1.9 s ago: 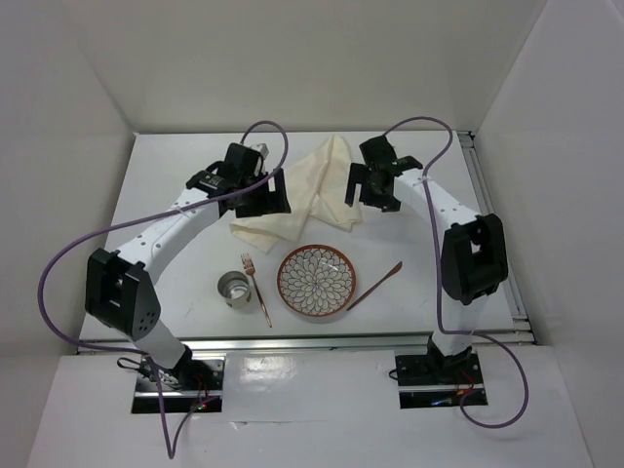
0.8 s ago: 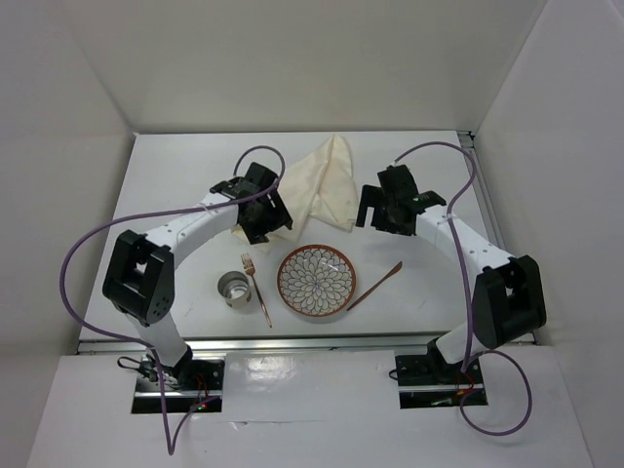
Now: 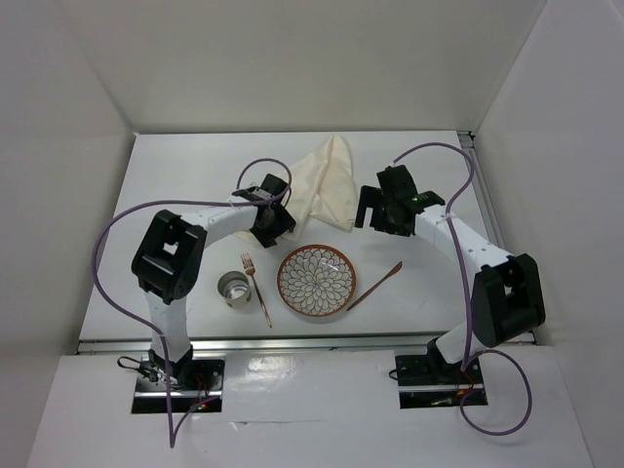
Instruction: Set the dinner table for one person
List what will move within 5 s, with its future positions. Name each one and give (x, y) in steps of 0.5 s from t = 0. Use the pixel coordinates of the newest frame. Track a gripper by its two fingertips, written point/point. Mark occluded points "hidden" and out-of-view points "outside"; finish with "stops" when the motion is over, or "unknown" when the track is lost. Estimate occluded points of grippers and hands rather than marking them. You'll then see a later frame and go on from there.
cream cloth placemat: (305, 197) (306, 197) (307, 197) (313, 188) (311, 192) (311, 192) (305, 172) (320, 113) (309, 173) (302, 209) (302, 209)
robot's left gripper: (275, 243)/(290, 231) (287, 239)/(302, 227) (290, 229)/(290, 229) (278, 157)/(278, 157) (279, 176)/(279, 176) (273, 171)/(273, 171) (250, 138)/(250, 138) (235, 133)/(235, 133) (222, 215)/(242, 199) (215, 217)/(234, 205) (234, 248)/(250, 239)
robot's right gripper: (358, 225)/(388, 231) (358, 225)/(388, 231) (358, 226)/(388, 232) (334, 177)/(360, 186) (319, 160)/(336, 176) (308, 159)/(318, 172) (319, 119)/(319, 119) (349, 102)/(349, 102) (348, 256)/(368, 270) (335, 192)/(357, 197) (324, 212)/(341, 210)

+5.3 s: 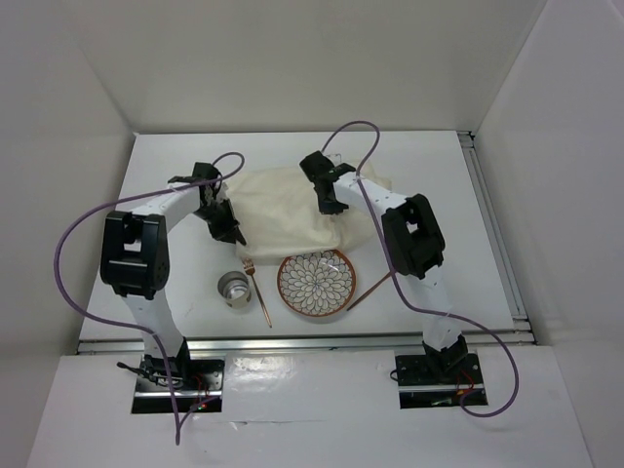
cream cloth placemat: (302, 209) (317, 142) (315, 175) (324, 214) (324, 214) (324, 214) (322, 199) (315, 179) (324, 208) stops
robot's left gripper: (243, 243)/(243, 243) (239, 132)/(239, 132) (233, 195)/(246, 184) (229, 203)/(229, 203) (230, 258)/(250, 248) (243, 254)/(249, 251) (252, 204)/(252, 204) (235, 175)/(235, 175) (232, 220)/(246, 214) (229, 228)/(244, 223) (235, 184)/(253, 176)
robot's right gripper: (336, 212)/(336, 212) (385, 100)/(385, 100) (392, 207)/(400, 211) (411, 223)/(412, 224) (398, 235)/(417, 252) (396, 248)/(410, 263) (403, 210)/(403, 210) (397, 183)/(397, 183) (400, 227)/(410, 237) (400, 219)/(414, 231) (393, 166)/(409, 176)

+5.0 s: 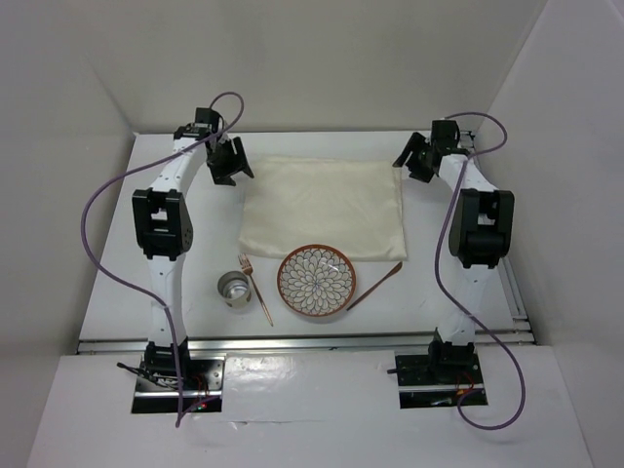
cream cloth placemat: (324, 208) (320, 207) (311, 204) (303, 199) stops
robot's left gripper: (235, 184)/(253, 176) (246, 195)/(258, 189) (238, 189)/(238, 189) (239, 172)/(239, 172) (215, 175)/(235, 166) (245, 214)/(245, 214) (238, 220)/(238, 220) (228, 224)/(228, 224) (223, 224)/(223, 224) (221, 231)/(221, 231) (222, 243)/(222, 243)
robot's right gripper: (393, 166)/(410, 176) (385, 183)/(402, 192) (369, 189)/(369, 189) (371, 187)/(371, 187) (366, 176)/(384, 186) (369, 189)/(387, 198) (360, 224)/(377, 230) (362, 227)/(370, 231) (356, 219)/(365, 222) (361, 243)/(361, 243) (366, 239)/(366, 239)

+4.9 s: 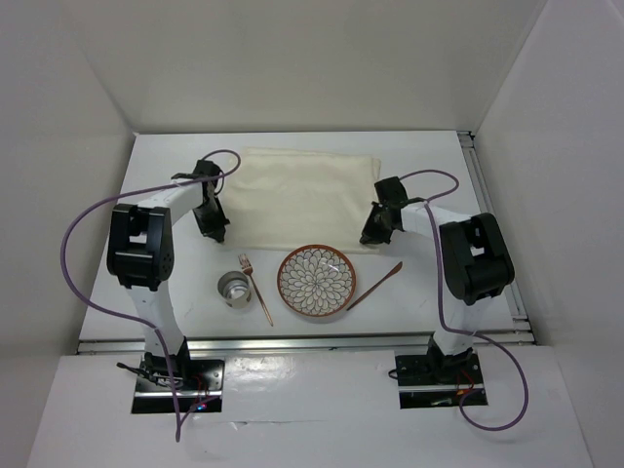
flower-patterned plate: (316, 281) (316, 281) (316, 281) (316, 281) (313, 260) (303, 193) stops
robot's left gripper: (221, 240)/(221, 240) (216, 230)/(223, 228) (210, 201)/(226, 196) (217, 206)/(232, 202) (220, 208)/(235, 204) (211, 195)/(226, 190) (208, 196)/(224, 192) (211, 217)/(230, 212) (205, 233)/(226, 227) (170, 216)/(189, 203) (165, 216)/(184, 202)
robot's right gripper: (364, 241)/(364, 241) (367, 227)/(375, 231) (342, 263)/(367, 271) (338, 282)/(351, 284) (342, 265)/(344, 266) (333, 193)/(334, 194) (324, 202)/(325, 203) (313, 192)/(332, 206) (318, 176)/(345, 186) (247, 263)/(274, 253) (240, 290)/(252, 283)

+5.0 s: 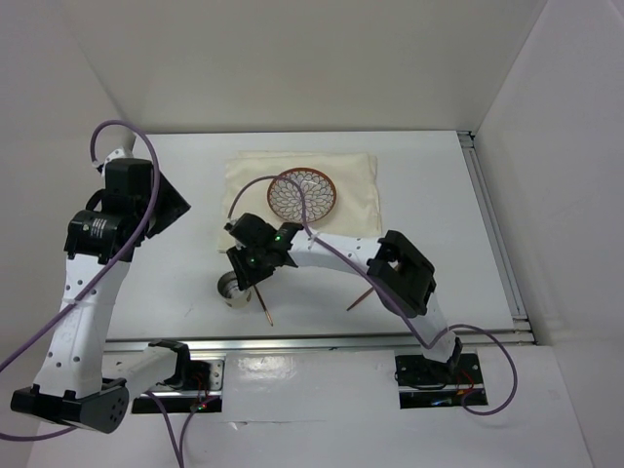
metal cup: (234, 289) (249, 242) (312, 179) (346, 158) (349, 163) stops
copper fork: (255, 287) (255, 287) (255, 287) (255, 287) (255, 287) (255, 287) (255, 283) (245, 210) (245, 207) (253, 200) (256, 200)
robot's left gripper: (166, 216)/(184, 202) (177, 221)/(195, 210) (230, 274)/(247, 266) (242, 281)/(261, 275) (244, 284)/(264, 278) (250, 291)/(262, 287) (252, 291)/(252, 291) (246, 203)/(246, 203) (244, 208)/(244, 208) (253, 201)/(253, 201) (250, 201)/(264, 201)
robot's right gripper: (241, 288)/(250, 283) (269, 226)/(269, 226) (357, 151)/(357, 151) (360, 159)/(360, 159) (350, 161)/(375, 169) (366, 123)/(396, 135) (393, 185)/(424, 197) (388, 224)/(414, 237) (373, 258)/(398, 270) (365, 274)/(386, 285) (366, 283)/(383, 292)

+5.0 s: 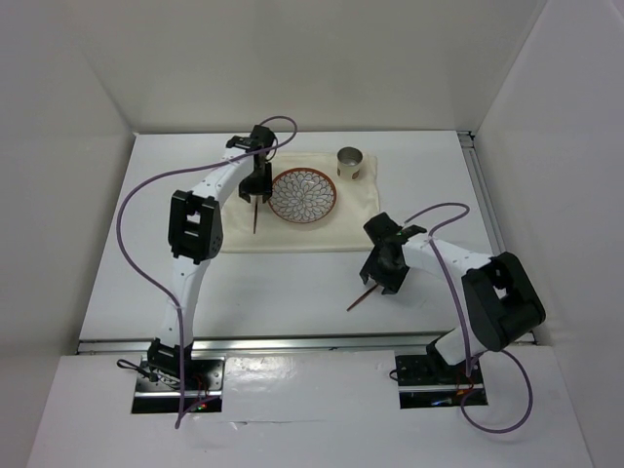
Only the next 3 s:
copper knife: (376, 285) (375, 288) (368, 255) (358, 204) (350, 200) (352, 211) (352, 211)
robot's left gripper: (250, 201)/(264, 201) (245, 176)/(261, 174) (239, 172)/(256, 170) (236, 172)/(253, 169) (234, 173)/(250, 171) (234, 177)/(250, 175) (229, 178)/(245, 176)
robot's right gripper: (366, 282)/(383, 292) (373, 290)/(374, 290) (378, 264)/(378, 264) (358, 210)/(358, 210) (352, 204)/(352, 204) (354, 218)/(354, 218) (350, 215)/(356, 216)

